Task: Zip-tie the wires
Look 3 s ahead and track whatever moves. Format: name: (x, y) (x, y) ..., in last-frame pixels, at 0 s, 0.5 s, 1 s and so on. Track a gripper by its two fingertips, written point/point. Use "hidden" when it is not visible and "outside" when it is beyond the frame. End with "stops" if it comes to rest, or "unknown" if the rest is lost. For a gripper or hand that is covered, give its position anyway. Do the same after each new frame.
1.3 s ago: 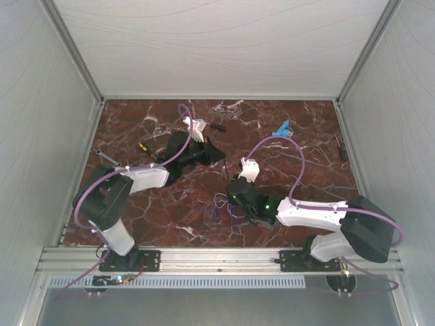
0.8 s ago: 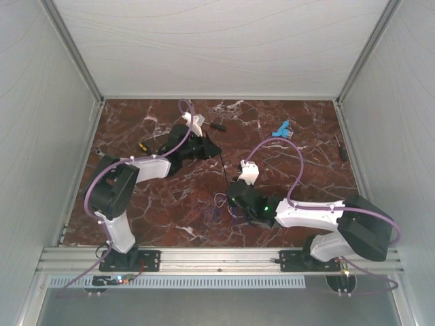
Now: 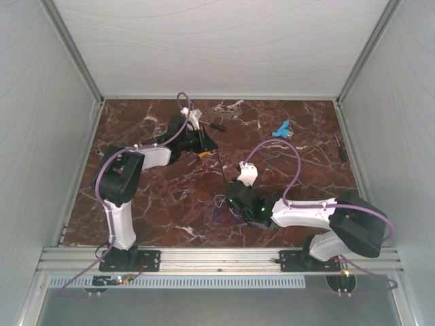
left gripper: (217, 145)/(216, 148) (204, 124)/(211, 134) (179, 116)/(194, 135) (146, 145)/(173, 161) (125, 164)/(161, 177) (121, 160)/(157, 171) (118, 158)/(157, 169)
right gripper: (226, 192)/(230, 194) (225, 184)/(235, 186) (243, 162)/(259, 166) (268, 165)/(295, 163) (282, 177)/(317, 172) (284, 174)/(318, 171) (281, 170)/(317, 167)

